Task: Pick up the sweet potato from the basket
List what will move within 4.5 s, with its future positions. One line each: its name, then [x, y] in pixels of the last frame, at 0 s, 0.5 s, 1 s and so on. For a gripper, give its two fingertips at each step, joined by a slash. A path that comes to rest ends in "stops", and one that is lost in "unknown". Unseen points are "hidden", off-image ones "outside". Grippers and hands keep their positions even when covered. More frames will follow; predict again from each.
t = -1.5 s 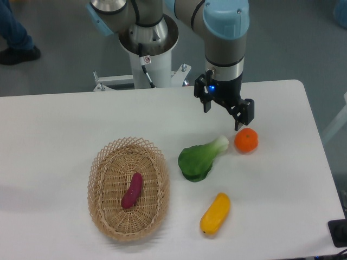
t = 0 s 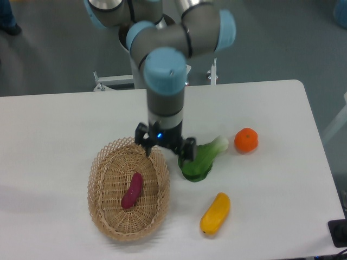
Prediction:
purple sweet potato: [132, 191] [132, 191] [132, 191] [132, 191] [130, 190] [137, 190] [179, 170] [227, 141] [248, 116] [252, 111]
gripper: [181, 163]/[149, 154] [153, 192]/[126, 180] [146, 199]/[120, 187] [140, 199]/[114, 187] [133, 198]/[123, 194] [133, 199]/[124, 195] [176, 186]/[166, 181] [232, 148]/[223, 143] [254, 121]/[245, 114] [255, 120]/[246, 113]

